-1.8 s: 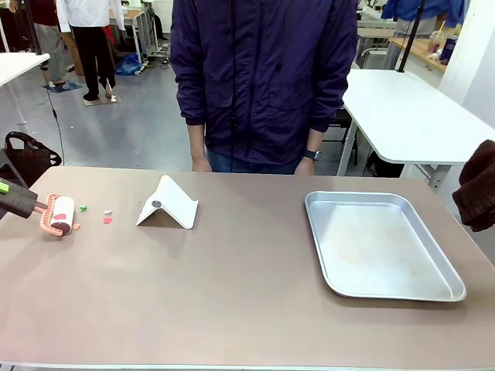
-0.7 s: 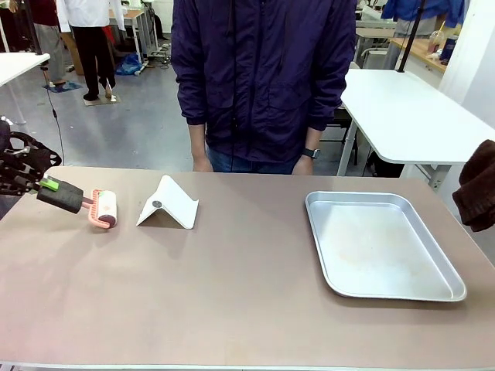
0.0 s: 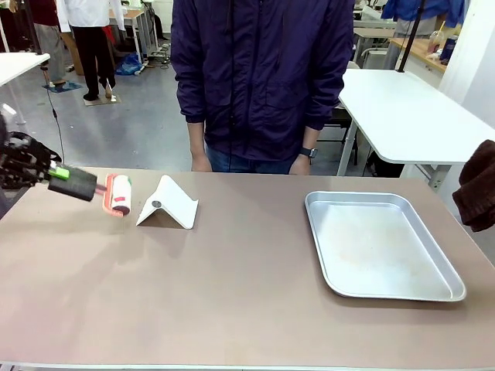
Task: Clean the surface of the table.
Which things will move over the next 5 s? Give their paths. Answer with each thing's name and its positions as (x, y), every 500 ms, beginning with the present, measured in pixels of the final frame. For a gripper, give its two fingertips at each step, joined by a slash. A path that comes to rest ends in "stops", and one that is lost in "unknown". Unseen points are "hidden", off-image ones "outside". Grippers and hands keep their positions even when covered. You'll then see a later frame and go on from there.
pink lint roller with black handle: (92, 189) (46, 172) (19, 228) (19, 231) (19, 231) (21, 230) (27, 227) (33, 225) (101, 177) (153, 158) (175, 172)
dark brown cloth: (480, 186) (480, 186) (480, 186) (480, 186) (480, 186) (477, 185) (472, 183) (467, 181) (362, 183) (305, 191) (284, 213)
green paper scrap: (129, 181) (90, 153) (46, 204) (44, 207) (45, 207) (49, 207) (61, 206) (72, 206) (152, 166) hidden hidden
orange paper scrap: hidden (86, 185) (25, 246) (25, 248) (25, 248) (30, 247) (43, 244) (56, 242) (146, 198) hidden hidden
red paper scrap: (120, 199) (65, 180) (2, 238) (2, 241) (2, 241) (6, 240) (18, 238) (30, 236) (127, 190) (181, 173) (197, 187)
robot's left gripper: (66, 176)/(62, 181) outside outside outside outside outside outside outside (68, 154)/(67, 161) (134, 135)/(129, 141) (159, 156)/(153, 160)
robot's right gripper: outside outside outside outside outside outside outside (480, 163)/(484, 158) (362, 163)/(363, 159) (302, 176)/(301, 173) (282, 203)/(281, 200)

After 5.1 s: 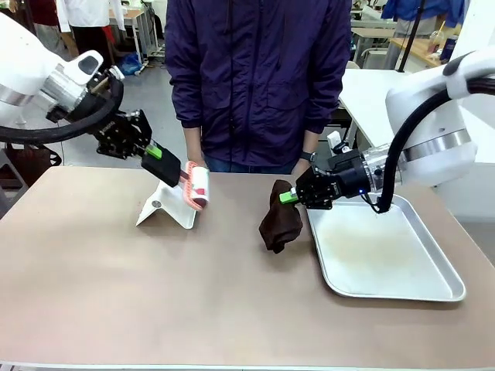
pink lint roller with black handle: (178, 175) (178, 179) (179, 182) (182, 185) (185, 187) (180, 188) (177, 189) stops
dark brown cloth: (281, 218) (278, 220) (276, 221) (264, 222) (262, 224) (262, 226) (262, 226) (261, 226) (262, 228) (267, 230) (271, 230)
red paper scrap: (199, 191) (199, 195) (199, 200) (199, 205) (201, 204) (197, 204) (194, 205) (192, 206) (193, 206) (197, 206) (198, 206)
robot's left gripper: (161, 160)/(155, 164) (163, 161)/(158, 166) (162, 161)/(156, 165) (167, 167)/(166, 168) (174, 167)/(167, 170) (169, 167)/(162, 170) (165, 168)/(158, 171) (164, 169)/(157, 172) (163, 168)/(146, 174) (165, 162)/(133, 172) (157, 156)/(125, 167)
robot's right gripper: (281, 203)/(280, 200) (280, 205)/(278, 202) (278, 207)/(276, 204) (263, 209)/(261, 206) (263, 212)/(261, 210) (264, 215)/(262, 212) (263, 215)/(261, 213) (263, 216)/(261, 213) (266, 219)/(259, 210) (277, 221)/(263, 201) (284, 220)/(267, 201)

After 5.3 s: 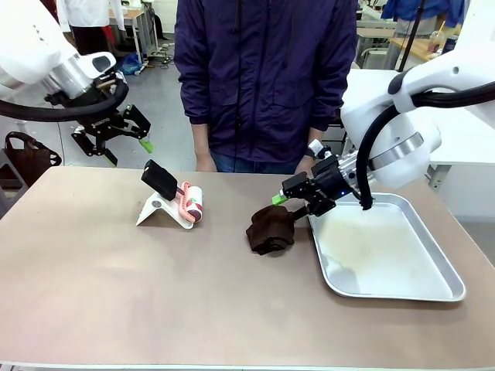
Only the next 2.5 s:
robot's left gripper: (151, 153)/(119, 164) (123, 152)/(93, 169) (79, 178)/(58, 198) (52, 192)/(37, 216) (55, 176)/(44, 204) (56, 182)/(43, 208)
robot's right gripper: (292, 218)/(273, 202) (306, 202)/(288, 184) (348, 206)/(346, 175) (380, 202)/(394, 167) stops

